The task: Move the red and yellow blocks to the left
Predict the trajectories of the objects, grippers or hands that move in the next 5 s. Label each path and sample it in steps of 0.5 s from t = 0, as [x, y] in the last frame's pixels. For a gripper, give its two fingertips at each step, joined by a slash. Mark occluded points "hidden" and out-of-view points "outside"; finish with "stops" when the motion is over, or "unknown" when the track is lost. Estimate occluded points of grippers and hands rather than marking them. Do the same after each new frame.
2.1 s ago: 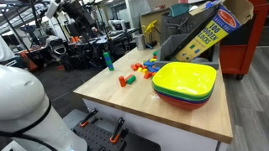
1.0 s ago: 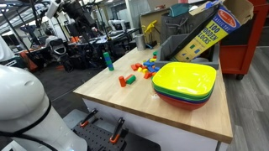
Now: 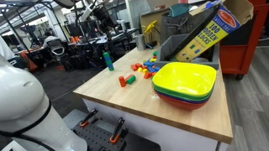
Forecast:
red wooden block: [144, 68] [144, 68] [144, 68] [144, 68] [144, 68] [144, 68] [144, 68] [144, 67] [144, 67] [141, 65] [135, 65]
gripper: [118, 34]/[111, 38] [132, 41]/[124, 44] [138, 50]/[131, 52] [139, 52]/[132, 54] [142, 61]/[136, 61] [145, 64]/[139, 63] [147, 67]/[141, 65] [148, 68]/[142, 66] [146, 68]/[143, 67] [144, 65]/[141, 65] [135, 63]/[132, 62]

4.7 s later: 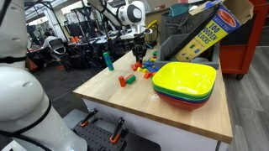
red wooden block: [139, 64] [132, 65] [124, 66] [122, 67] [122, 67] [120, 67] [118, 68] [120, 66] [121, 65] [120, 67] [120, 70]
gripper: [141, 63]/[138, 63] [130, 64]/[127, 64] [123, 65]/[121, 65] [122, 66]/[120, 66] [122, 66]/[121, 66] [119, 66]/[118, 66] [118, 67]/[118, 67] [120, 65]/[121, 64] [120, 65]/[122, 64] [121, 67]/[122, 66] [117, 70]/[120, 67]

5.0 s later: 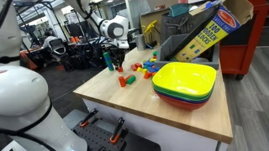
gripper: [117, 70]/[120, 67] [117, 67]/[121, 63] [120, 67]/[120, 64] [123, 67]/[118, 65] [125, 66]/[116, 65] [124, 68]/[114, 67] [127, 69]/[117, 68] stops

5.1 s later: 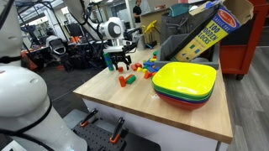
gripper: [128, 70]/[118, 70] [127, 69]/[117, 69] [128, 68]/[118, 68] [130, 65]/[120, 65] [137, 66]/[128, 65] [141, 69]/[133, 67] [144, 70]/[137, 67] stops

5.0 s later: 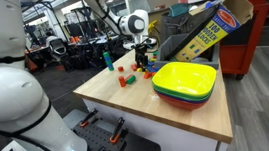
yellow wooden block: [145, 71] [145, 71] [144, 70] [141, 68] [137, 65] [128, 63] [125, 62] [122, 61] [118, 60] [118, 61] [119, 62]
gripper: [144, 71]/[139, 68] [146, 72]/[141, 69] [145, 72]/[143, 71] [145, 71]/[143, 70] [139, 67]/[137, 66] [130, 65]/[128, 64] [127, 63]/[125, 63] [124, 61]/[122, 61] [120, 61]/[118, 61] [120, 62]/[117, 61] [120, 64]/[118, 63]

